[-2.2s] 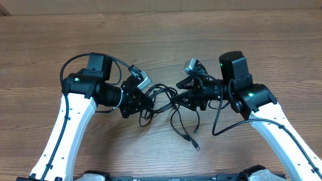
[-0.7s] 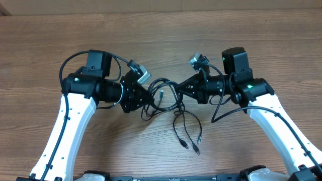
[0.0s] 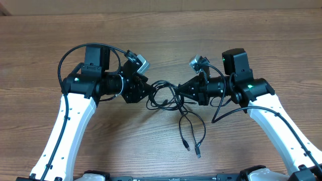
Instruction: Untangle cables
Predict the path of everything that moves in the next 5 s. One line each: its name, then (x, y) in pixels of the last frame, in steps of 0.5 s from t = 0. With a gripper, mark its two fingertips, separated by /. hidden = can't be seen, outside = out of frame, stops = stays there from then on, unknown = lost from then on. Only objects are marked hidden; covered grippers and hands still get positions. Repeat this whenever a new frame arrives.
tangled black cables: (172, 103) (173, 104) (173, 108) (175, 110) (179, 111) (178, 114) (175, 117) (172, 120) stops
robot's left gripper: (147, 81)/(155, 90) (143, 74)/(154, 86) (147, 75)/(156, 89) (155, 78)/(162, 93) (167, 92)/(167, 93) (166, 92)/(166, 92) (164, 91)/(164, 91) (161, 92)/(162, 92) (154, 90)/(154, 90) (129, 79)/(130, 79) (112, 100)/(139, 105)
robot's right gripper: (177, 91)/(177, 91) (176, 93)/(176, 93) (175, 96)/(175, 96) (175, 97)/(175, 97) (173, 90)/(173, 90) (181, 93)/(181, 93) (187, 102)/(189, 102) (179, 107)/(193, 100) stops

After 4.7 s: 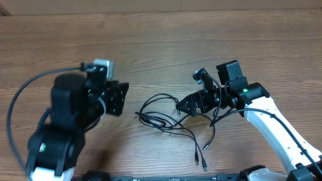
tangled black cables: (171, 121) (171, 121) (171, 121) (171, 121) (171, 121) (172, 117) (173, 108) (171, 102) (171, 103) (170, 104) (183, 96)
robot's left gripper: (117, 85)/(127, 86) (118, 101)/(141, 104) (119, 142)/(131, 119) (131, 134)/(141, 114) (150, 128)/(160, 113) (156, 121)/(156, 121) (158, 87)/(158, 87) (159, 81)/(159, 82) (160, 75)/(160, 75) (168, 56)/(168, 56) (104, 39)/(104, 39)
robot's right gripper: (179, 107)/(193, 99) (179, 107)/(193, 99) (179, 107)/(193, 99) (179, 107)/(193, 99) (179, 107)/(193, 99) (179, 107)/(193, 99) (179, 104)/(194, 96) (180, 99)/(197, 92) (168, 84)/(177, 77) (159, 81)/(176, 82) (217, 76)/(233, 88)

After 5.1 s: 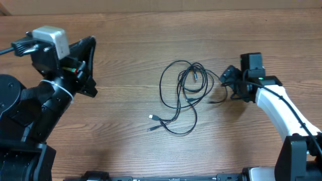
tangled black cables: (186, 94) (186, 94) (186, 94) (186, 94) (186, 94) (186, 94) (186, 93) (171, 97) (173, 95) (180, 87) (188, 79)
robot's left gripper: (93, 41)/(93, 41) (94, 55)/(120, 52) (110, 78)/(132, 64) (144, 96)/(163, 86) (164, 99)/(168, 97) (161, 99)/(165, 97) (160, 96)/(160, 96) (176, 67)/(176, 67) (181, 60)/(182, 60) (189, 62)/(189, 62) (112, 57)/(113, 57)
robot's right gripper: (224, 77)/(240, 91) (213, 77)/(230, 89) (180, 83)/(193, 86) (187, 91)/(203, 96) (191, 93)/(208, 99) (191, 92)/(210, 98) (190, 93)/(208, 99) (190, 85)/(207, 95) (190, 92)/(207, 101) (211, 86)/(229, 100) (230, 87)/(247, 105)

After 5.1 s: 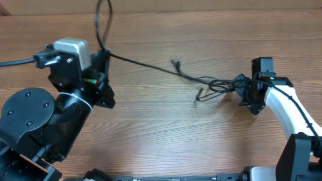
tangled black cables: (189, 78) (215, 88) (215, 88) (215, 88) (215, 88) (215, 88) (215, 87) (215, 87) (214, 85) (213, 84) (212, 83)
robot's left gripper: (102, 52)/(102, 52) (23, 50)/(24, 50) (93, 72)/(120, 64) (169, 88)/(188, 78) (212, 108)/(221, 98) (219, 124)/(225, 114) (212, 121)/(217, 113) (209, 112)/(209, 112) (198, 76)/(198, 76) (181, 75)/(189, 71) (170, 76)/(177, 72)
robot's right gripper: (234, 89)/(250, 106) (260, 93)/(274, 114) (246, 86)/(261, 103) (247, 89)/(263, 107) (255, 92)/(269, 112) (254, 93)/(268, 112) (254, 92)/(268, 112) (250, 92)/(264, 112) (226, 93)/(244, 108) (216, 110)/(224, 119) (215, 114)/(220, 120)

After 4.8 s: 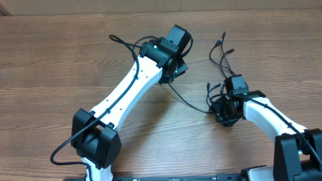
tangled black cables: (212, 83) (210, 82) (208, 79) (203, 70) (200, 65) (198, 65) (198, 66) (194, 67) (190, 68) (190, 68) (182, 66)
robot's left gripper: (169, 76)/(177, 71) (168, 78)/(177, 73) (169, 86)/(193, 77) (173, 91)/(194, 76) (180, 96)/(194, 76) (185, 91)/(191, 82) (183, 84)/(183, 84) (179, 73)/(179, 73) (181, 71)/(181, 71) (182, 71)/(183, 71) (153, 50)/(153, 50)
robot's right gripper: (212, 112)/(218, 120) (214, 112)/(214, 112) (204, 102)/(204, 102) (198, 92)/(198, 92) (195, 84)/(195, 84) (192, 87)/(192, 87) (192, 87)/(193, 91) (201, 79)/(209, 94) (201, 93)/(205, 99) (199, 94)/(199, 94) (225, 96)/(225, 96)

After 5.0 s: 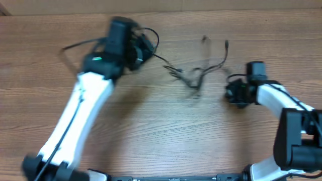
tangled black cables: (182, 66) (149, 71) (146, 73) (152, 74) (155, 75) (157, 75) (167, 84) (176, 87) (179, 87) stops
robot's left gripper: (153, 50)/(153, 50) (124, 44)/(124, 44) (149, 40)/(149, 40) (153, 39)/(153, 39) (164, 44)/(164, 43) (168, 40)/(168, 40) (140, 57)/(147, 47) (128, 78)/(146, 62) (135, 84)/(160, 79) (148, 90)/(167, 89) (163, 91)/(164, 91)
robot's right gripper: (225, 96)/(225, 96) (241, 96)/(241, 96) (205, 90)/(209, 94) (165, 97)/(177, 91) (158, 79)/(173, 69) (161, 74)/(162, 73) (171, 87)/(171, 87) (179, 92)/(179, 92) stops

